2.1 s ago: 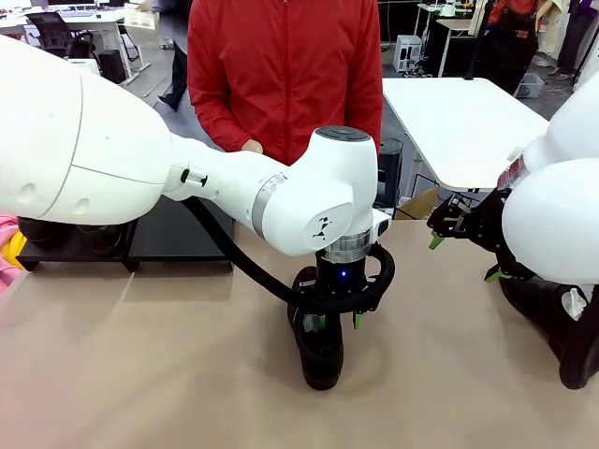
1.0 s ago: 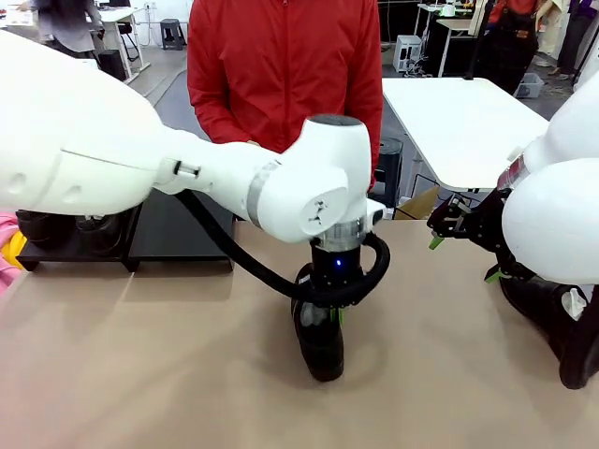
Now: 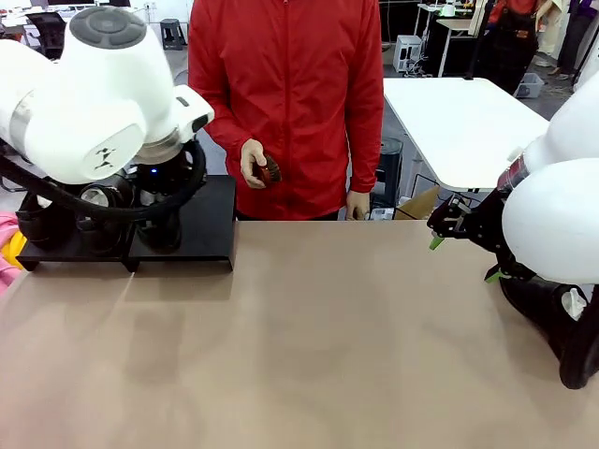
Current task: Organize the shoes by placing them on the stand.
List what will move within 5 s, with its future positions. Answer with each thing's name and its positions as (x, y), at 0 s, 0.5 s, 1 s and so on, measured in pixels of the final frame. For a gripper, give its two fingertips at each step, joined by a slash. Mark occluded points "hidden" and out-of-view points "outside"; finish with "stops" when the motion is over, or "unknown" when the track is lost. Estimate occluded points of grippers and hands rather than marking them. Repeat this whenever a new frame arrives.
black leather shoe: (161, 196) (139, 196) (143, 196) (148, 197) (154, 197) (155, 203) stops
robot's left gripper: (169, 200)/(166, 199) (155, 203)/(153, 203) (159, 201)/(157, 201) (164, 201)/(162, 200) (170, 201)/(164, 200) (180, 194)/(155, 192) (187, 186)/(160, 185) (187, 188)/(160, 187) (186, 182)/(160, 180) (213, 134)/(182, 128) (298, 214)/(268, 213)

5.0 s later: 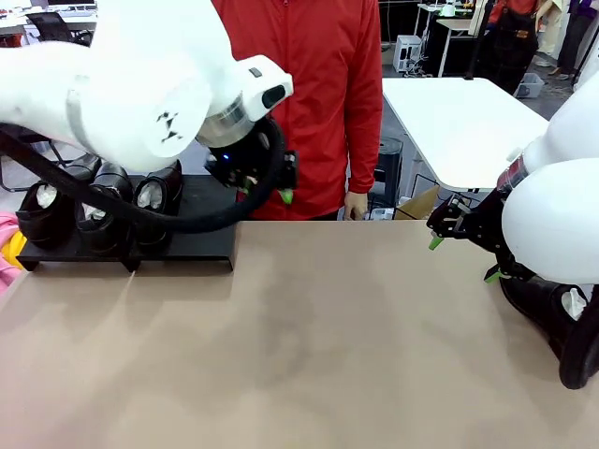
robot's left gripper: (298, 214)/(268, 213) (251, 244)/(220, 244) stops
robot's right gripper: (485, 277)/(435, 245) (485, 277)/(435, 245) (490, 309)/(432, 302) (563, 304)/(506, 301) (562, 307)/(505, 305) (594, 317)/(535, 312) (591, 318)/(535, 311) (582, 325)/(528, 318) (577, 330)/(535, 326) (564, 333)/(548, 331) (559, 329)/(556, 329)

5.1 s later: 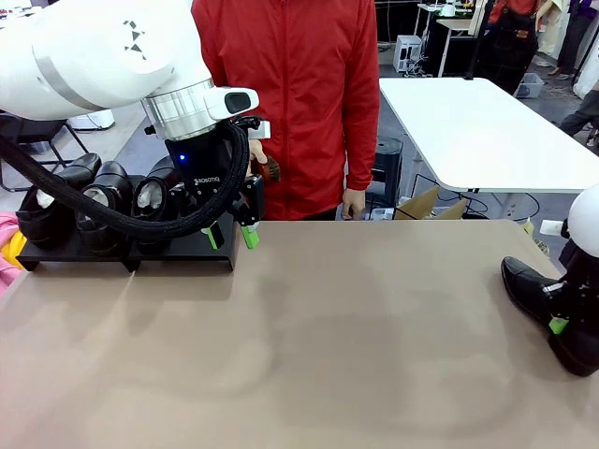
black leather shoe: (559, 314) (537, 268) (412, 278) (361, 312) (355, 326) stops
robot's left gripper: (254, 245)/(223, 245) (254, 245)/(223, 245) (254, 245)/(223, 245) (254, 245)/(223, 245) (254, 245)/(223, 245) (254, 245)/(223, 245) (254, 245)/(223, 245) (254, 245)/(223, 245) (254, 245)/(223, 245) (295, 269)/(259, 269) (325, 297)/(292, 307)
robot's right gripper: (559, 325)/(556, 325) (499, 275)/(497, 275) (371, 298)/(369, 297) (343, 330)/(341, 329) (351, 328)/(335, 323) (357, 311)/(317, 296) (365, 316)/(317, 299) (364, 316)/(315, 298) (365, 314)/(317, 296) (459, 274)/(411, 243) (502, 268)/(457, 231)

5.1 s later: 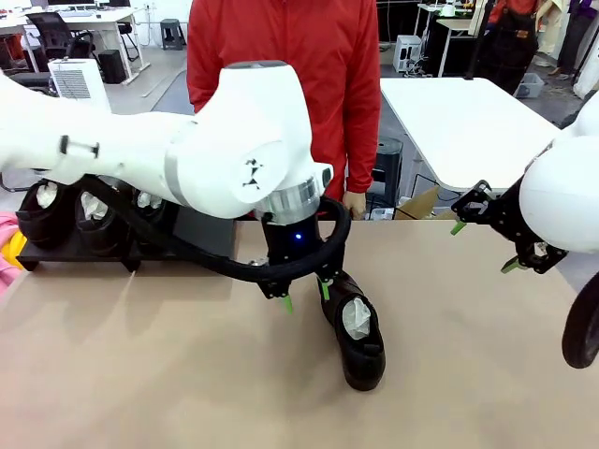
black leather shoe: (354, 328) (354, 328) (354, 328) (354, 328) (355, 327) (357, 324) (294, 253) (216, 230) (202, 228) (202, 211) (198, 195)
robot's left gripper: (332, 300)/(299, 310) (350, 312)/(318, 322) (356, 325)/(324, 332) (358, 340)/(331, 345) (341, 343)/(339, 343) (347, 323)/(345, 323) (250, 257)/(248, 257) (181, 241)/(179, 241) (182, 244)/(180, 244) (185, 224)/(183, 224) (174, 214)/(172, 215)

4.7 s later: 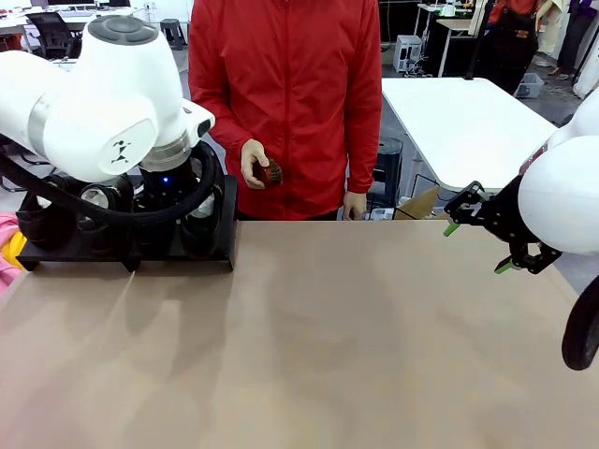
black leather shoe: (203, 199) (195, 192) (198, 195) (201, 197) (203, 195) (201, 190) (196, 186) (197, 188) (198, 192) (198, 196) (198, 199)
robot's left gripper: (181, 214)/(179, 214) (176, 218)/(174, 219) (176, 218)/(175, 218) (178, 216)/(176, 217) (181, 213)/(179, 214) (186, 209)/(185, 209) (181, 207)/(180, 207) (184, 211)/(182, 211) (187, 211)/(177, 212) (199, 204)/(169, 208) (200, 187)/(168, 191)

